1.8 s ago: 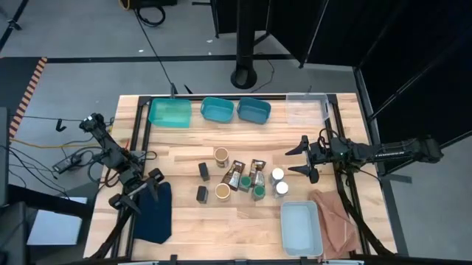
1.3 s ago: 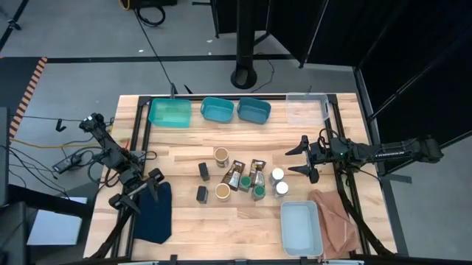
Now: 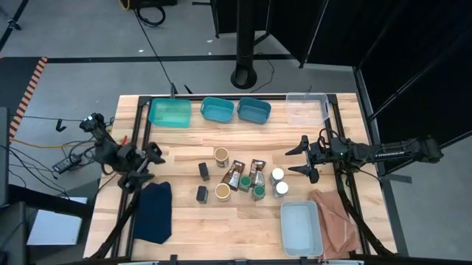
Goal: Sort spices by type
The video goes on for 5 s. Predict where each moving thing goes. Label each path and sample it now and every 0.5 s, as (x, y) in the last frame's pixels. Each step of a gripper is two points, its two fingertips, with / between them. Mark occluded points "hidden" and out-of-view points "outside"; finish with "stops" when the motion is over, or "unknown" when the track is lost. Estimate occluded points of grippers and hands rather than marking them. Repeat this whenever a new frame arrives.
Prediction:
robot's left gripper: (164, 162)/(153, 176) (156, 131)/(148, 140) (168, 132)/(171, 146) (185, 139)/(189, 148) (203, 142)/(205, 150) (200, 146)/(205, 156) (198, 155)/(209, 159) (198, 161)/(210, 162) (200, 166)/(211, 167) (203, 169)/(211, 169) (204, 168)/(210, 169)
robot's right gripper: (288, 168)/(285, 155) (287, 165)/(285, 151) (287, 161)/(285, 147) (287, 159)/(286, 146) (302, 145)/(295, 136) (321, 133)/(311, 123) (320, 136)/(310, 126) (316, 137)/(307, 127) (314, 138)/(305, 128) stops

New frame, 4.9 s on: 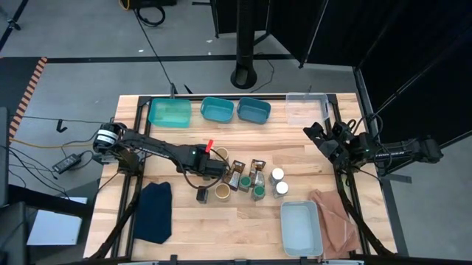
small black spice box: (204, 172) (205, 161) (205, 127) (204, 104) (209, 107) (209, 108) (209, 108) stops
robot's left gripper: (204, 169)/(210, 169) (205, 156)/(210, 158) (205, 121)/(210, 122) (205, 95)/(211, 96) (209, 101)/(214, 102) (208, 101)/(213, 102) (208, 103)/(214, 104) (209, 102)/(217, 104) (218, 101)/(226, 107) (210, 141)/(218, 149) (196, 179)/(207, 185)

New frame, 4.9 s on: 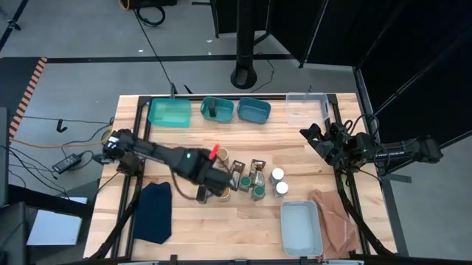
small black spice box: (202, 194) hidden hidden hidden (202, 194) (202, 194) (202, 194) (202, 191) (202, 181) (203, 150) (206, 119)
robot's left gripper: (200, 175)/(210, 180) (199, 190)/(210, 194) (197, 191)/(209, 195) (197, 190)/(208, 193) (198, 190)/(209, 192) (198, 192)/(210, 194) (199, 191)/(208, 193) (200, 190)/(206, 192) (199, 182)/(206, 184) (201, 147)/(207, 150) (211, 103)/(217, 105)

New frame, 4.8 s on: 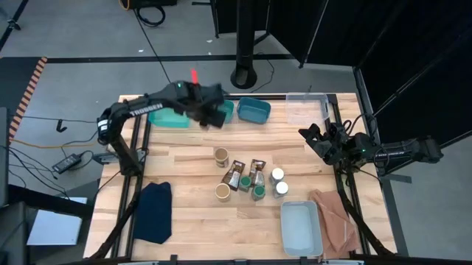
small black spice box: (204, 122) (209, 114) (214, 106) (217, 104) (219, 106) (222, 109) (223, 110) stops
robot's left gripper: (204, 116)/(210, 118) (215, 99)/(221, 102) (216, 96)/(222, 98) (219, 96)/(224, 97) (220, 96)/(226, 97) (221, 102)/(227, 103) (223, 102)/(228, 103) (222, 101)/(231, 103) (229, 96)/(239, 100) (222, 88)/(230, 97) (199, 96)/(207, 107)
robot's right gripper: (306, 139)/(299, 130) (306, 139)/(299, 130) (306, 139)/(299, 130) (306, 139)/(299, 130) (305, 140)/(298, 131) (304, 140)/(298, 131) (304, 140)/(298, 131) (305, 141)/(298, 131) (304, 141)/(297, 131) (290, 151)/(290, 140) (273, 170)/(274, 159)

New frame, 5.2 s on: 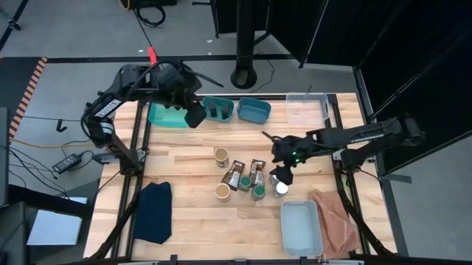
robot's right gripper: (270, 174)/(272, 164) (270, 179)/(274, 169) (271, 179)/(276, 171) (273, 178)/(277, 171) (277, 167)/(281, 159) (288, 179)/(292, 170) (297, 207)/(302, 198) (296, 216)/(301, 206) (289, 213)/(295, 204) (287, 215)/(293, 207) (283, 216)/(289, 208)

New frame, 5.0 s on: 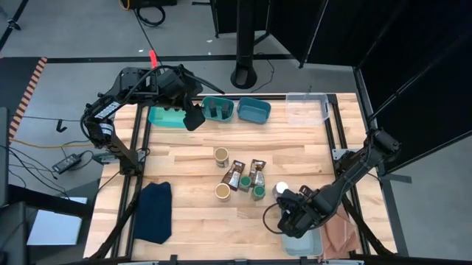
robot's right gripper: (283, 216)/(289, 208) (282, 215)/(290, 204) (281, 198)/(290, 186) (277, 191)/(286, 178) (274, 194)/(282, 182) (278, 190)/(284, 182) (278, 188)/(284, 180) (277, 183)/(283, 175) (279, 188)/(284, 179) (296, 222)/(300, 213) (300, 233)/(305, 224)

